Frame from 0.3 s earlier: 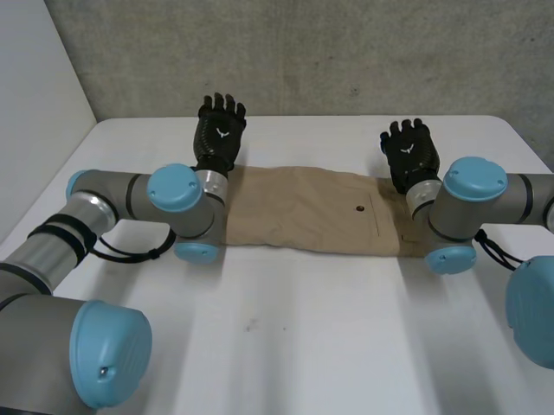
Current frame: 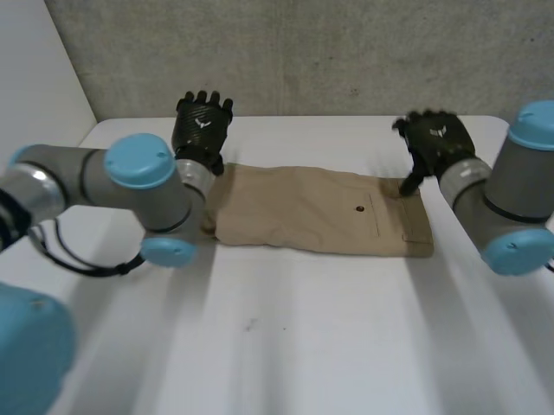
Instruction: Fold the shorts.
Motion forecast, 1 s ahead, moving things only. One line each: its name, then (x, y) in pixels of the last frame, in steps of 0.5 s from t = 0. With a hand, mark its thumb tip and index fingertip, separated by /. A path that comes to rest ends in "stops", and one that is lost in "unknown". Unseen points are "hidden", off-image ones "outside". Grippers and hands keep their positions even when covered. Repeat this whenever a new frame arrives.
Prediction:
tan shorts: (313, 210) (317, 210) (351, 221)
left black robot hand: (220, 170)/(229, 100) (214, 227)/(221, 150) (200, 201)/(203, 116)
right black robot hand: (404, 192)/(396, 125) (416, 240)/(414, 223) (424, 176)/(409, 153)

